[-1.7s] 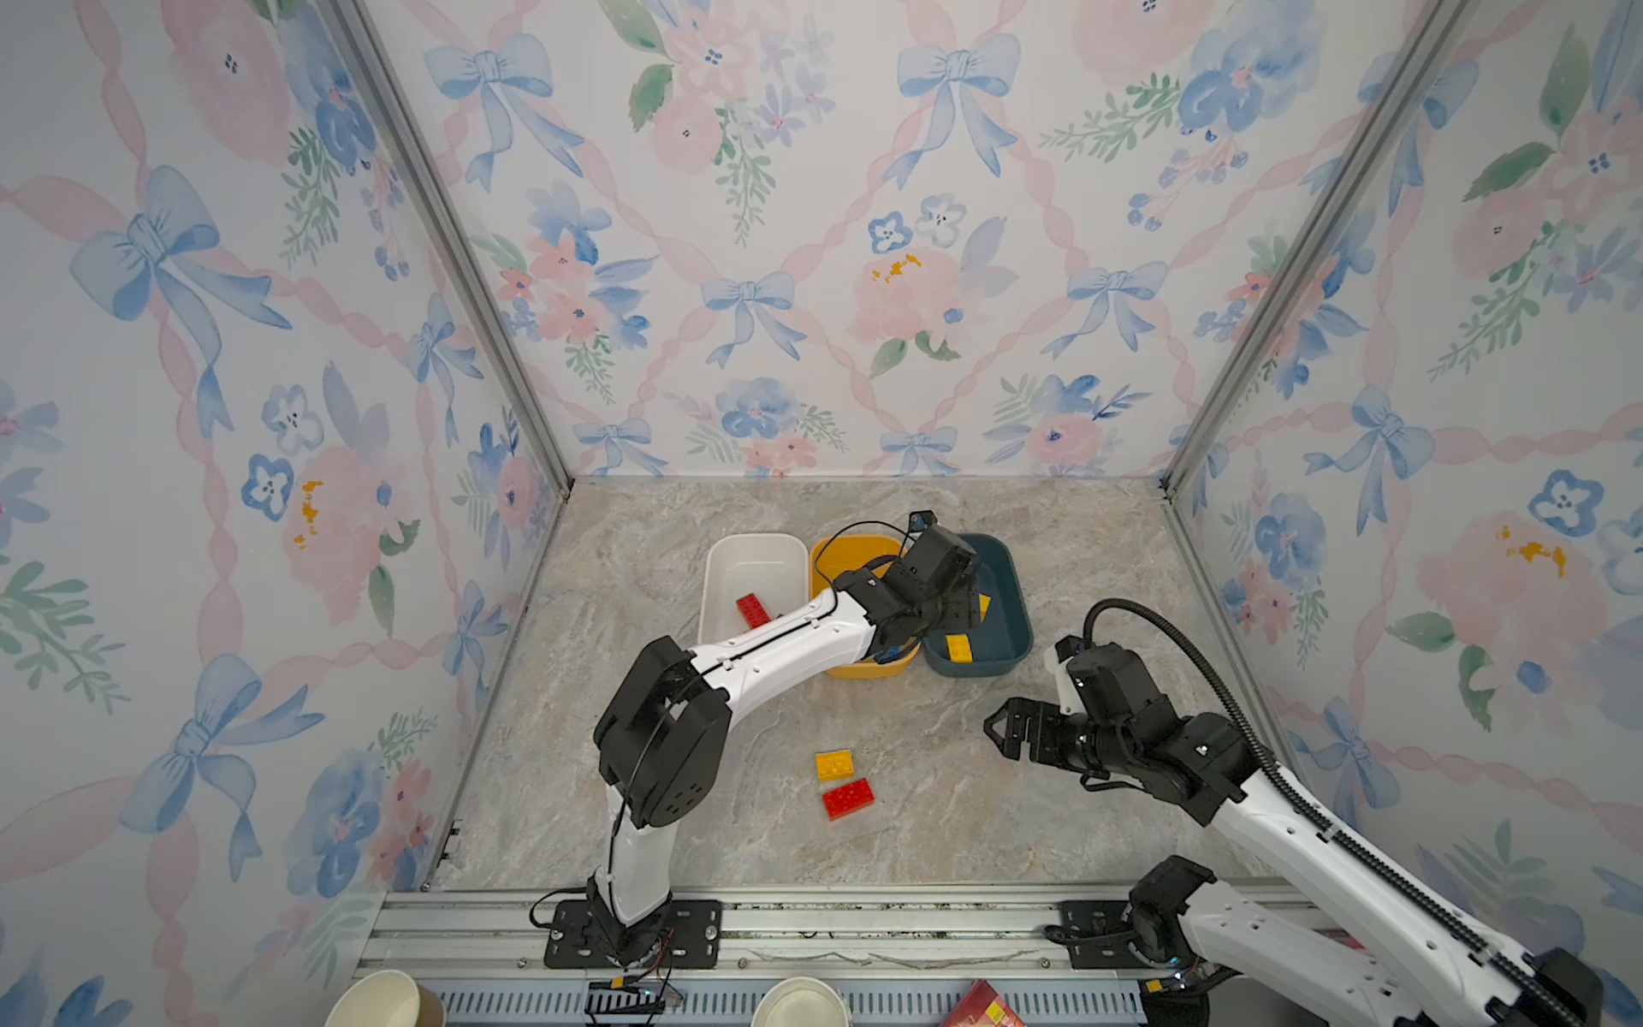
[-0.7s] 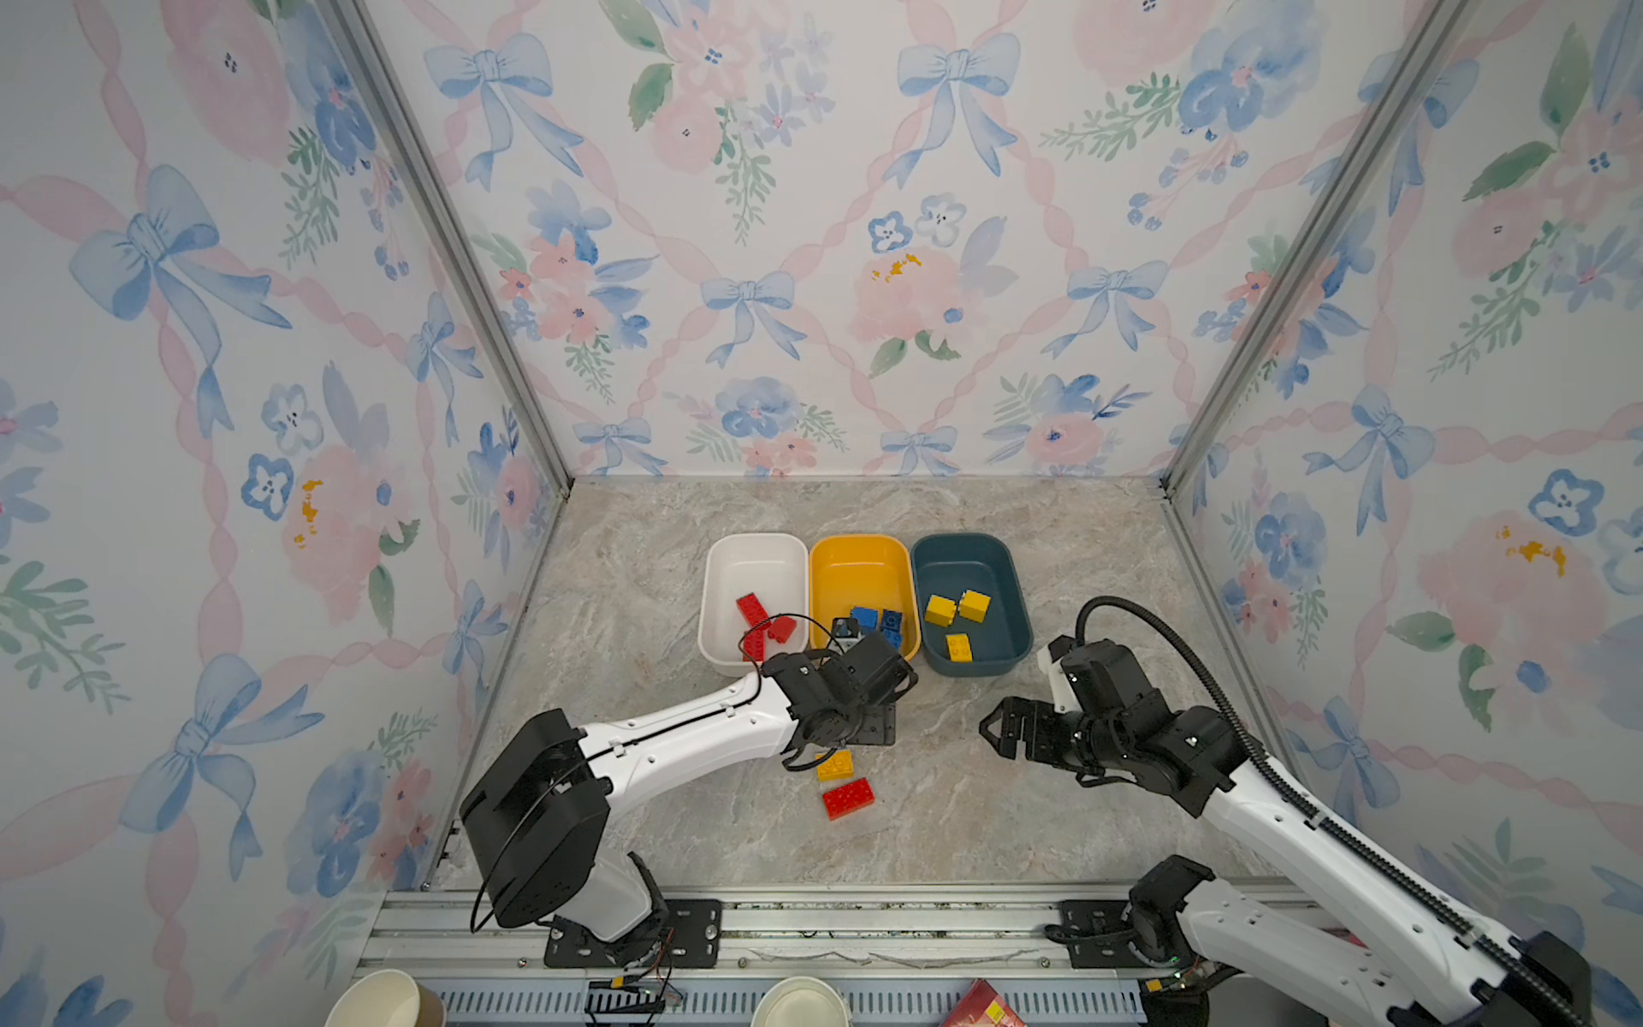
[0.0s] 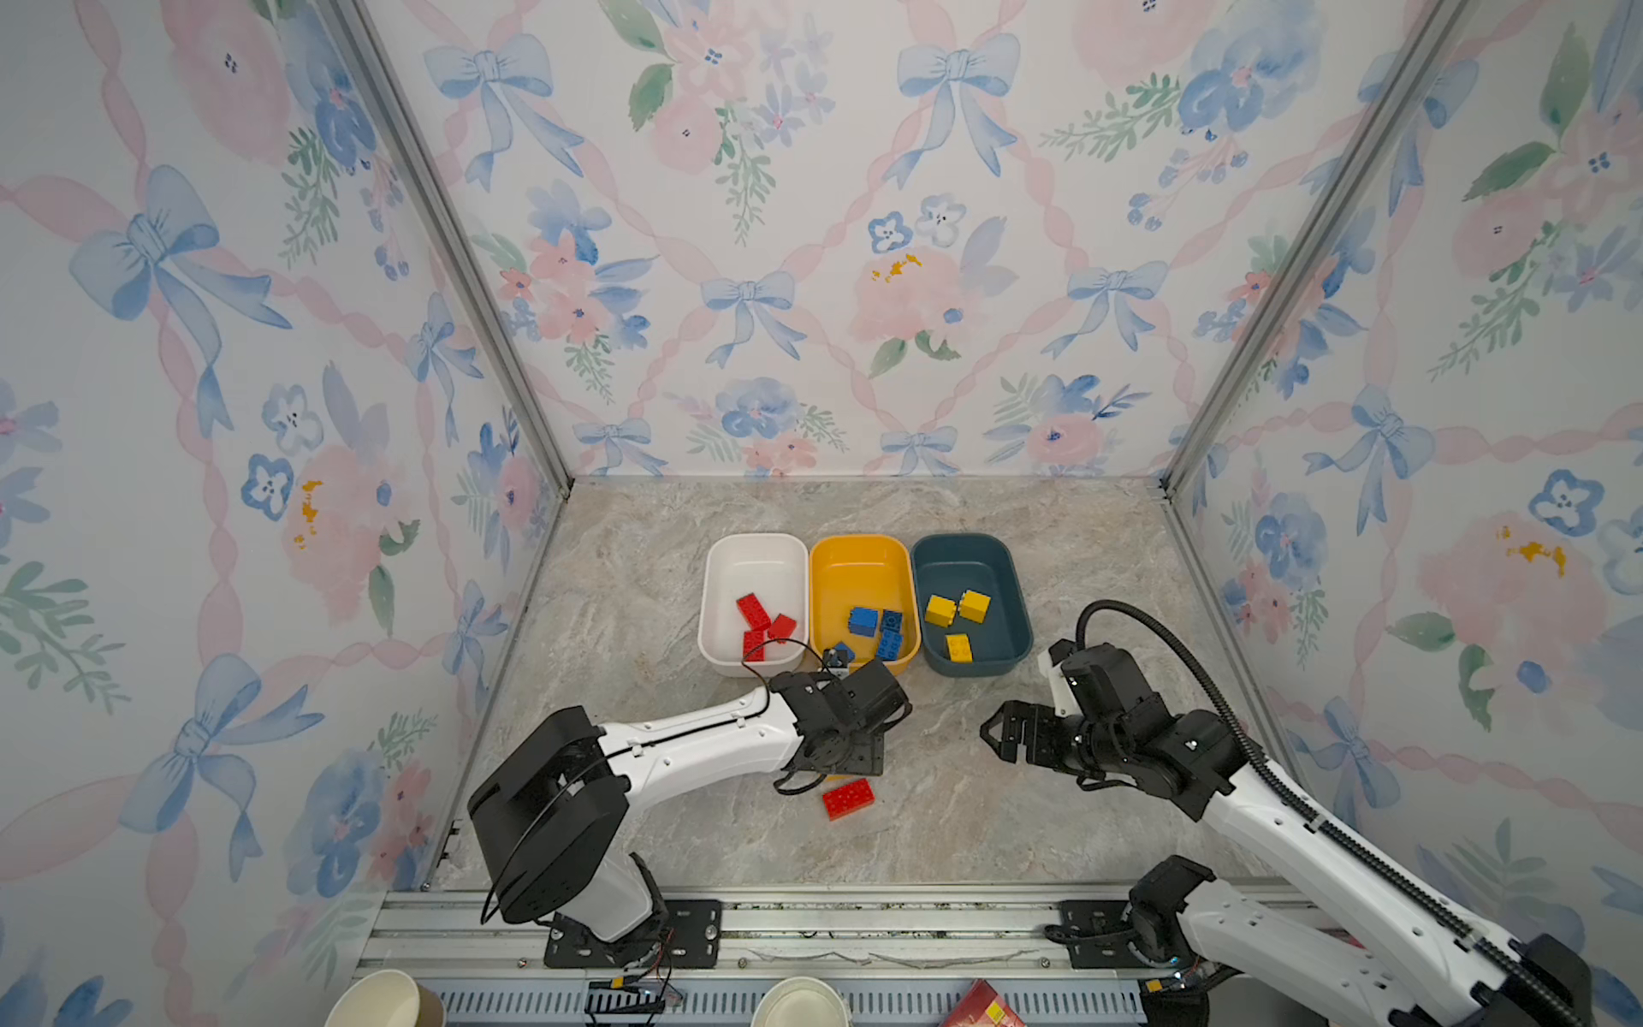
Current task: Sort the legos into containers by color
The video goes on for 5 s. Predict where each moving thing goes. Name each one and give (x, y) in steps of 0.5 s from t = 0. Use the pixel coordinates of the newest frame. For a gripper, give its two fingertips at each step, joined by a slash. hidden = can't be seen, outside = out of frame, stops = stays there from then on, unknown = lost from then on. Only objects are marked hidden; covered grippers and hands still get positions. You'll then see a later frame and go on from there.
yellow lego brick: (834, 765) hidden hidden hidden hidden hidden hidden (986, 632) stops
robot's left gripper: (810, 752)/(869, 753) (806, 764)/(860, 765) (813, 768)/(851, 769) (823, 754)/(854, 754) (888, 657)/(921, 655) (953, 609)/(984, 610) (968, 617)/(1009, 621) (956, 620)/(1008, 625) (890, 664)/(945, 666) (837, 744)/(891, 742) (821, 791)/(886, 783)

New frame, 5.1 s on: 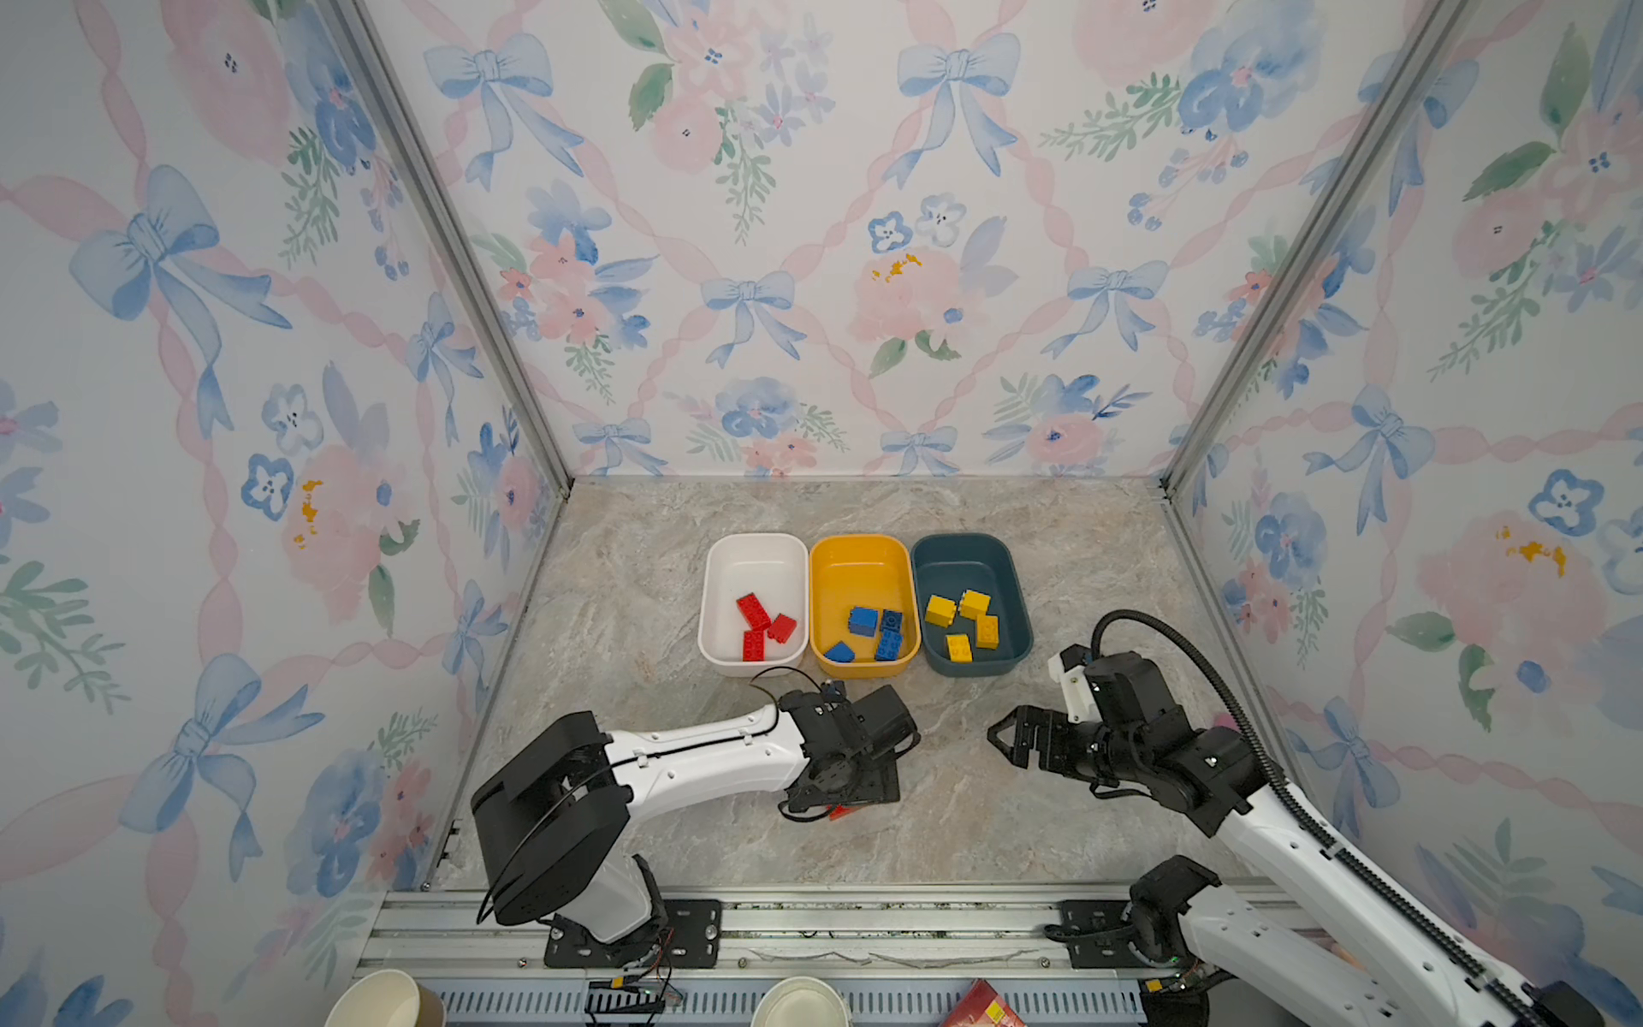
robot's left gripper: (818, 796)/(885, 788) (815, 802)/(884, 790) (812, 807)/(874, 796) (815, 807)/(866, 800) (821, 805)/(864, 798) (810, 745)/(853, 733) (765, 602)/(805, 587) (752, 592)/(789, 580) (750, 590)/(793, 578) (740, 593)/(791, 578) (716, 598)/(778, 582)
robot's right gripper: (990, 734)/(1044, 748) (991, 732)/(1045, 746) (992, 733)/(1045, 748) (992, 732)/(1045, 747) (994, 730)/(1047, 746) (994, 730)/(1046, 746) (991, 729)/(1044, 745) (990, 727)/(1043, 743) (989, 725)/(1042, 741) (989, 722)/(1042, 739) (998, 690)/(1056, 699)

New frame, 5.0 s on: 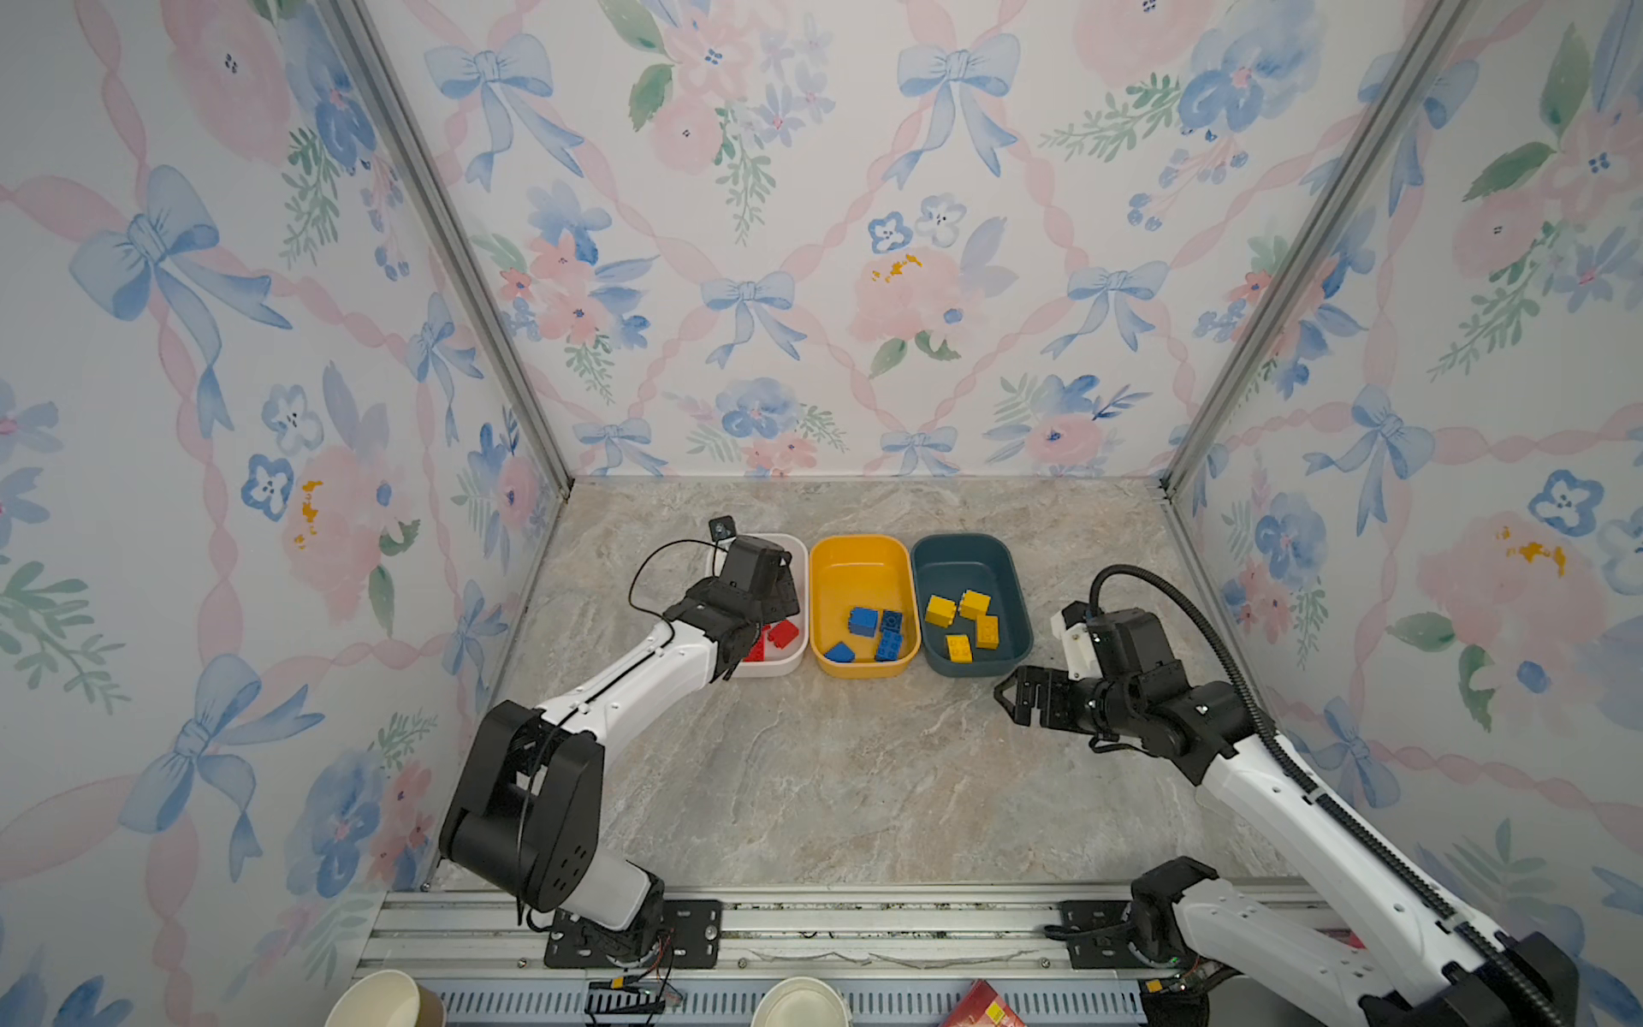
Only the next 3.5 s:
robot's left gripper: (718, 597)/(780, 582) (696, 603)/(761, 591) (679, 611)/(745, 602) (655, 617)/(722, 609) (631, 615)/(700, 605) (619, 607)/(689, 596) (624, 599)/(693, 590) (632, 622)/(699, 614)
robot's right gripper: (997, 692)/(1054, 701) (1022, 654)/(1081, 660) (1042, 617)/(1105, 621) (1048, 627)/(1110, 628) (1046, 619)/(1108, 617) stops

